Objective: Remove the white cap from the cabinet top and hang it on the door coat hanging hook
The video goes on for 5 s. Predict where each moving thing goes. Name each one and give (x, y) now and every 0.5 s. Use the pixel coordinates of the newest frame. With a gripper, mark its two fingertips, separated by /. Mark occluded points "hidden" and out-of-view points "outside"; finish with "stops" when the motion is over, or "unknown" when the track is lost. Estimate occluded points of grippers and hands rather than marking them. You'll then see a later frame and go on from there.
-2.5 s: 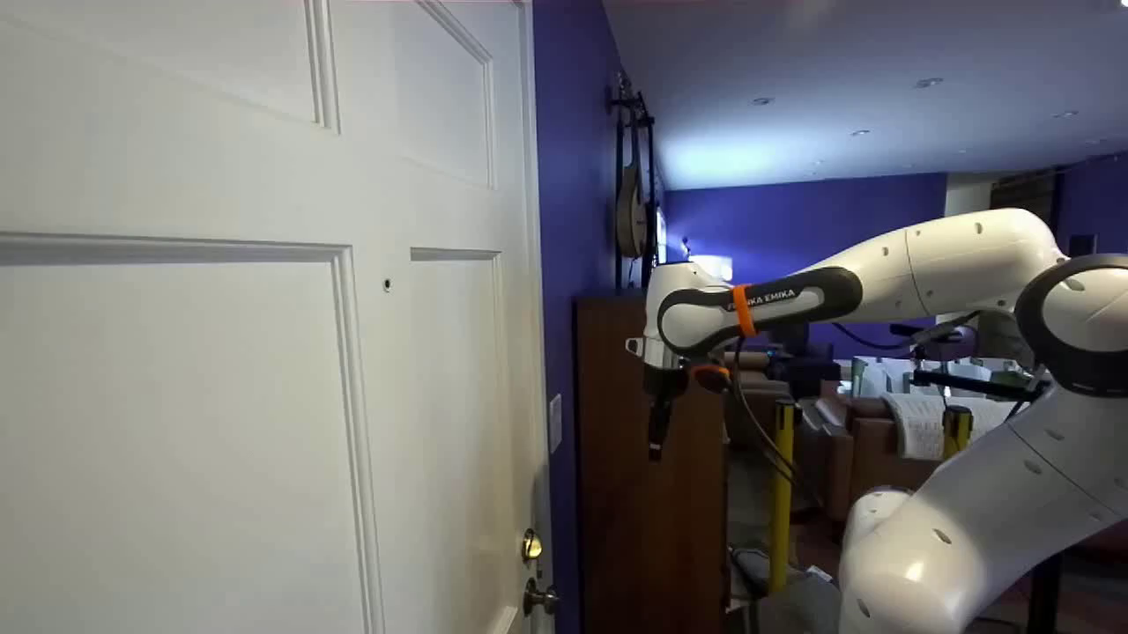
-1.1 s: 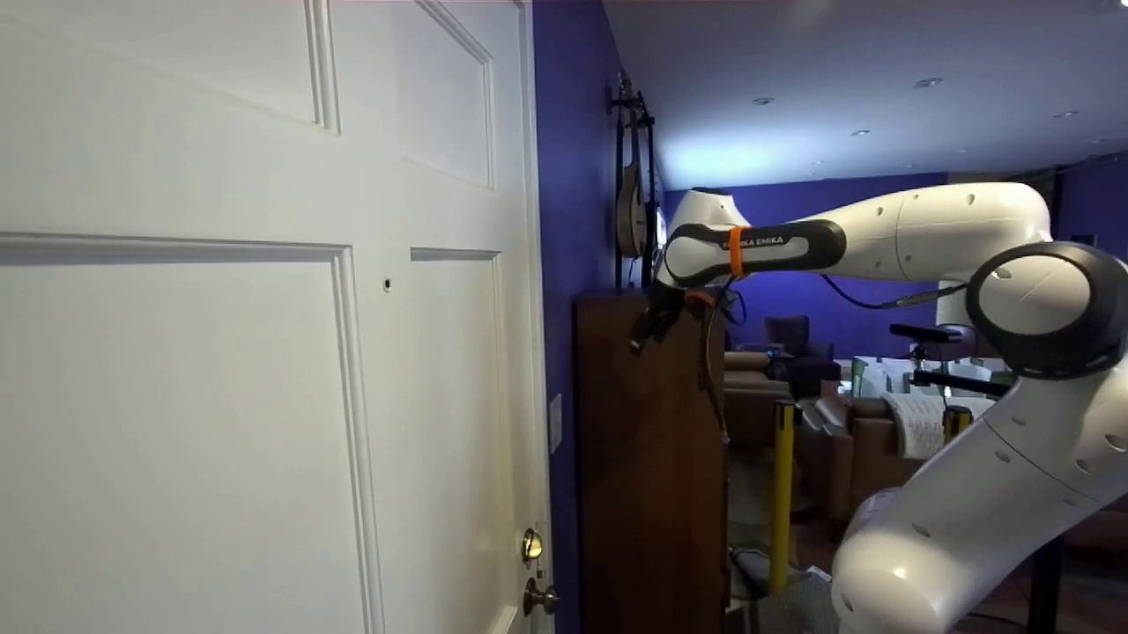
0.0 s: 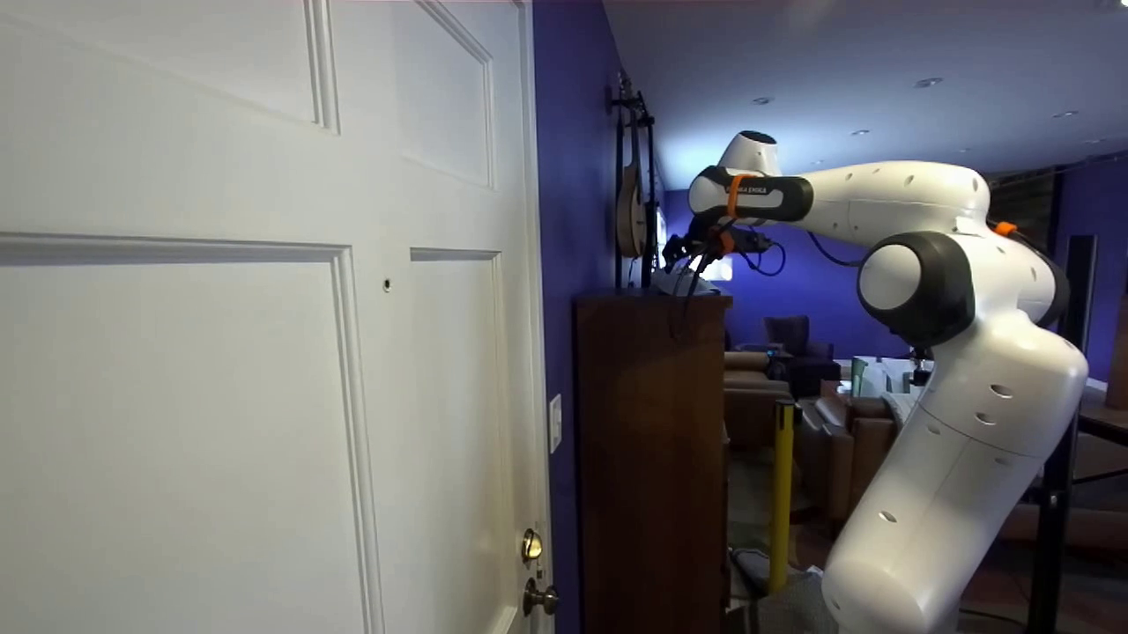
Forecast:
gripper: (700, 271)/(668, 272) (700, 270)/(669, 271) (701, 259)/(670, 258) (710, 259)/(680, 258) (710, 262)/(680, 261) (710, 262)/(681, 262) (701, 271)/(673, 267) (694, 274)/(673, 271) (686, 278)/(680, 277) (682, 279)/(681, 279) (676, 272)/(675, 272)

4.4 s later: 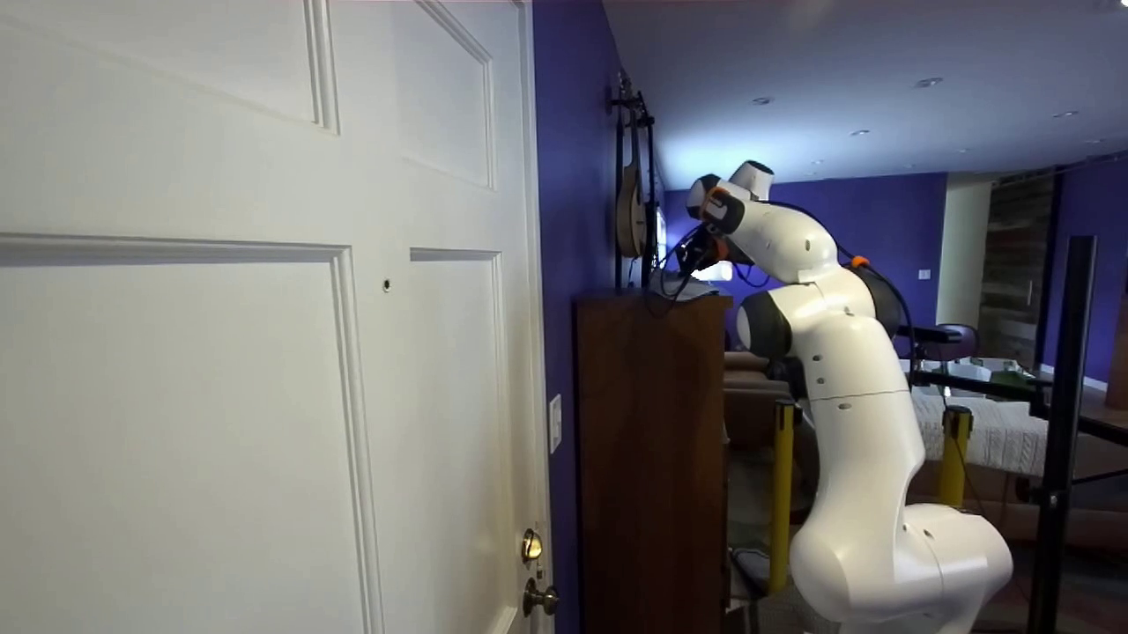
white baseball cap: (682, 285) (678, 283) (668, 278) (665, 284) (655, 310) (649, 341) (645, 367) (644, 370) (635, 385) (606, 425) (582, 467)
gripper: (682, 279)/(681, 279) (677, 274)/(676, 274) (671, 265)/(670, 265) (665, 266)/(664, 266) (653, 287)/(653, 287) (652, 320)/(651, 319) (646, 345)/(646, 344) (647, 345)/(647, 344) (637, 358)/(637, 358) (616, 390)/(615, 390) (583, 434)/(584, 433)

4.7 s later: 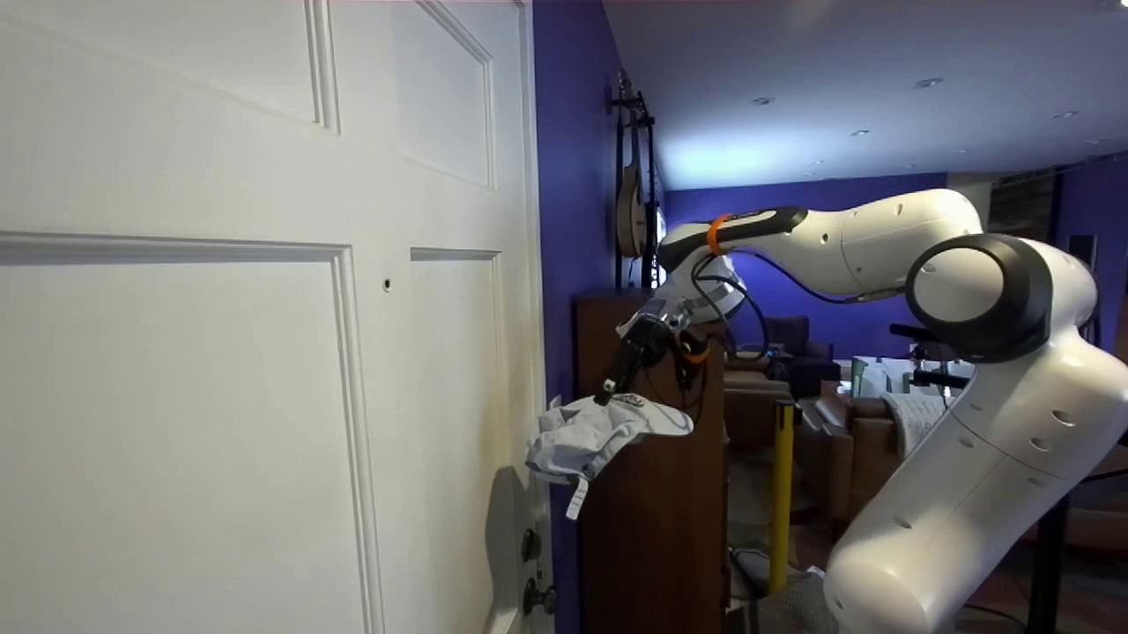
white baseball cap: (594, 440) (575, 480) (562, 505) (550, 526) (528, 561) (506, 591) (495, 611) (493, 620) (495, 615) (495, 592) (495, 582)
gripper: (601, 406)/(601, 405) (579, 448)/(580, 447) (577, 466)/(577, 465) (568, 485)/(569, 485) (549, 520)/(550, 520) (521, 558)/(522, 558) (509, 600)/(510, 600) (508, 615)/(509, 615) (499, 591)/(500, 591) (501, 549)/(503, 549) (515, 535)/(517, 534)

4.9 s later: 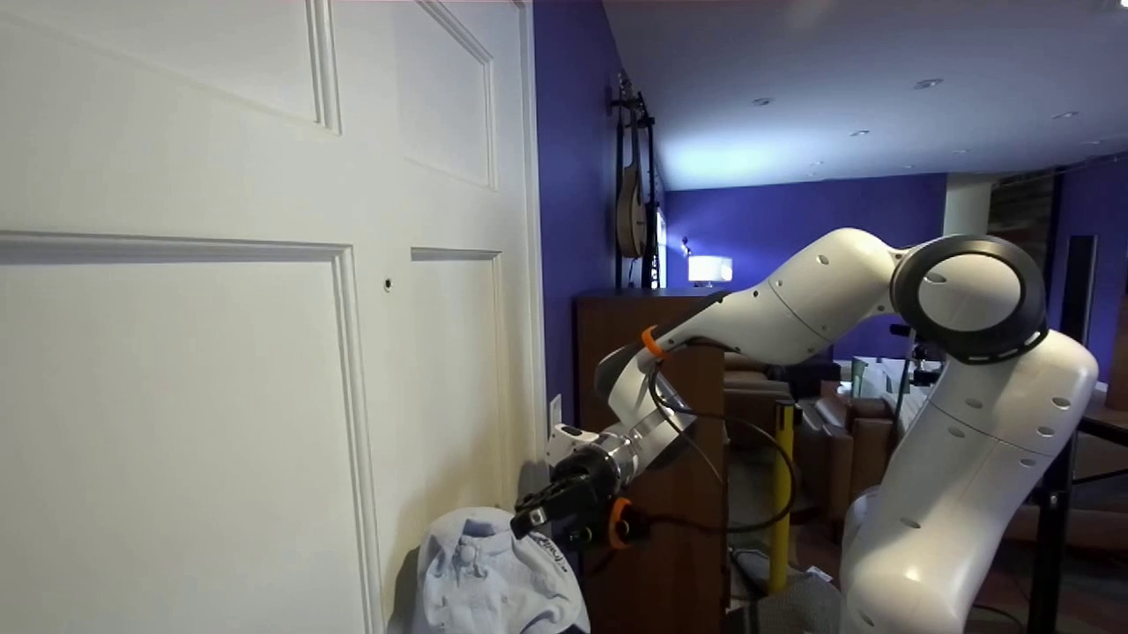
white baseball cap: (495, 579) (491, 596) (486, 613) (484, 627) (487, 628) (491, 630) (492, 626) (488, 610) (458, 604) (460, 596) (465, 606)
gripper: (513, 534)/(515, 534) (517, 563)/(518, 563) (501, 591)/(503, 591) (483, 603)/(483, 603) (479, 616)/(479, 616) (478, 622)/(479, 622) (488, 592)/(489, 592) (495, 563)/(497, 563) (460, 555)/(462, 556) (441, 542)/(443, 542) (453, 560)/(454, 561)

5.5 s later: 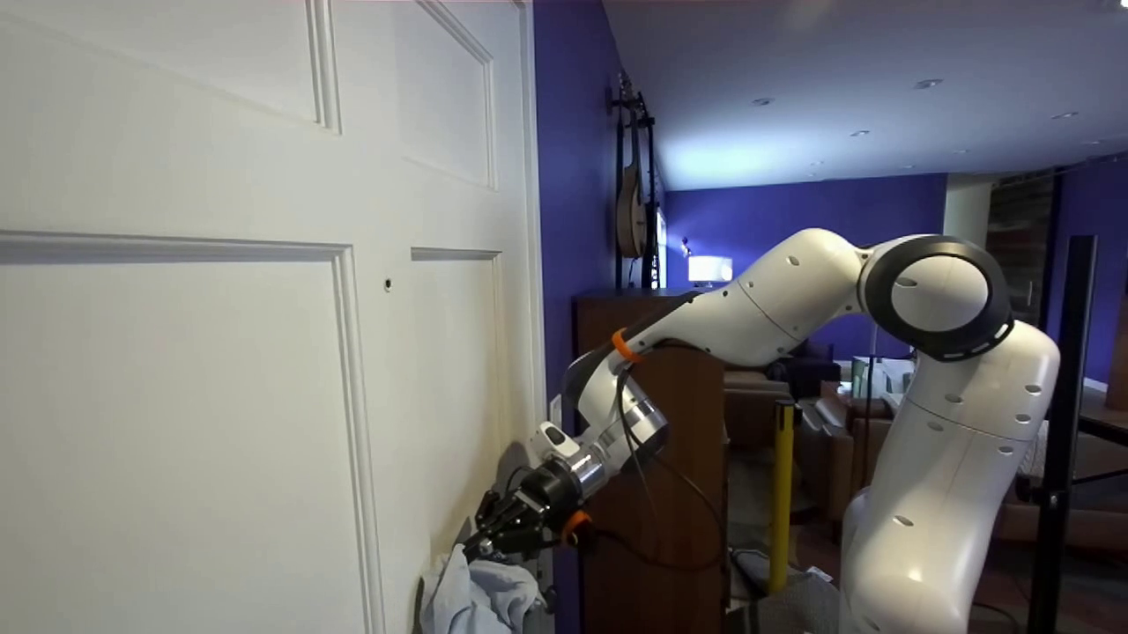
white baseball cap: (483, 606) (490, 604) (499, 608) (504, 616) (497, 611) (480, 590) (461, 566) (458, 570) (453, 590) (465, 611) (469, 620)
gripper: (461, 559)/(462, 560) (473, 552)/(474, 553) (486, 565)/(487, 565) (496, 581)/(497, 582) (498, 577)/(500, 578) (481, 531)/(482, 532) (462, 505)/(463, 506) (453, 513)/(454, 513) (451, 536)/(452, 537) (455, 562)/(456, 563) (468, 576)/(468, 578)

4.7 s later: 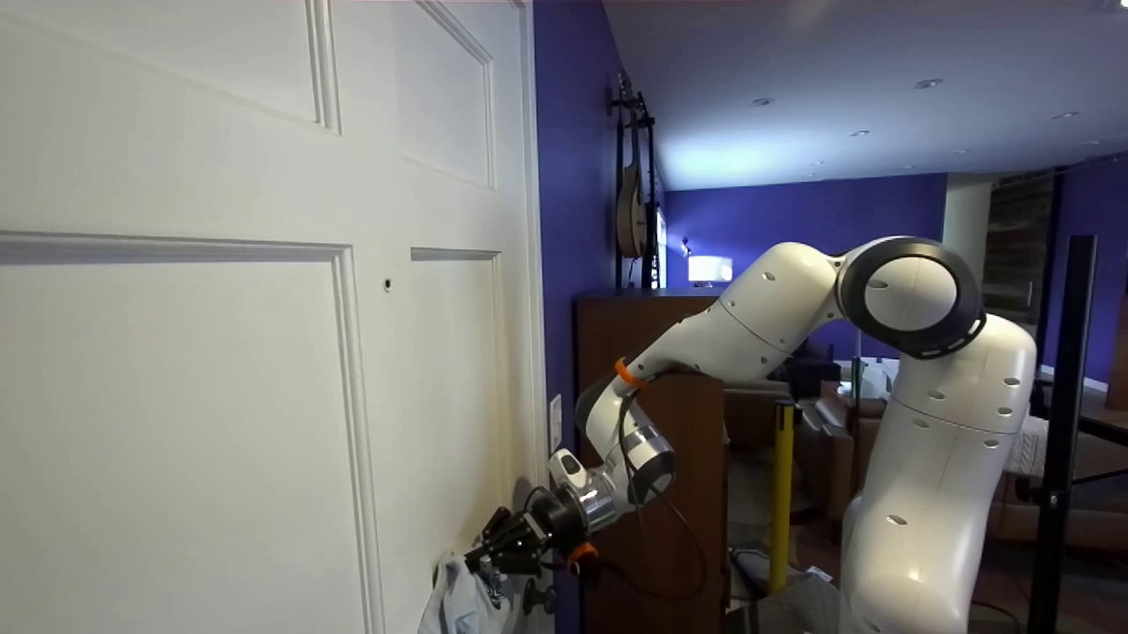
gripper: (461, 570)/(462, 571) (472, 584)/(473, 585) (474, 601)/(474, 602) (474, 616)/(475, 617) (477, 630)/(477, 630) outside (484, 632)/outside (492, 631)/outside (506, 622)/(502, 630) (529, 595)/(531, 599) (558, 549)/(567, 546)

